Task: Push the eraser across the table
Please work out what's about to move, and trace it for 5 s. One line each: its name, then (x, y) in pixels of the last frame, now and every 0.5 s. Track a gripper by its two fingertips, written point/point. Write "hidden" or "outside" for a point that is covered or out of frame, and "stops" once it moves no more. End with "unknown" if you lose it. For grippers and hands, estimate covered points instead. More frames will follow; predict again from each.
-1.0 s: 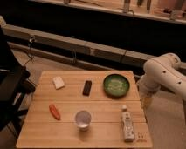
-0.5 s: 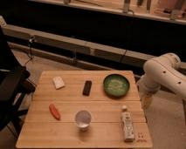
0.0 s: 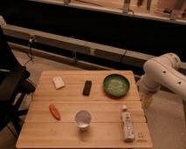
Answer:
robot's right gripper: (144, 108)/(139, 87) (144, 108)/(139, 87) (144, 108)/(139, 87) (143, 105)/(138, 85) (142, 104)/(137, 83) (141, 103)/(136, 83) (141, 101)/(135, 81) (140, 100)/(134, 80) (139, 99)/(134, 79) (138, 98)/(133, 78) (137, 97)/(132, 77)

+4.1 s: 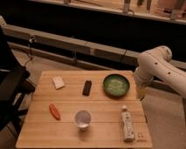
robot's right gripper: (138, 98)/(133, 79) (138, 97)/(132, 78) (137, 96)/(131, 77) (136, 96)/(131, 77) (135, 95)/(130, 76) (135, 94)/(129, 75) (134, 94)/(128, 75) (133, 93)/(127, 74) (132, 92)/(126, 74) (132, 92)/(126, 74) (131, 91)/(125, 73)

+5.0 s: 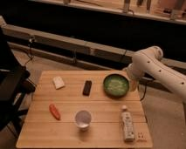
robot's right gripper: (131, 91)/(125, 73) (130, 91)/(124, 73) (130, 91)/(123, 73) (129, 90)/(122, 72) (128, 90)/(122, 72) (128, 90)/(121, 72) (127, 89)/(121, 72) (127, 89)/(120, 72) (126, 89)/(119, 72) stops

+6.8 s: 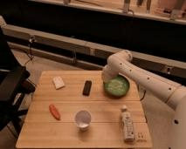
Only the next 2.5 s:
robot's right gripper: (104, 82)/(104, 81) (101, 84)/(100, 84) (98, 89)/(98, 88) (98, 91)/(97, 90) (97, 90)/(96, 90) (97, 89)/(96, 89)

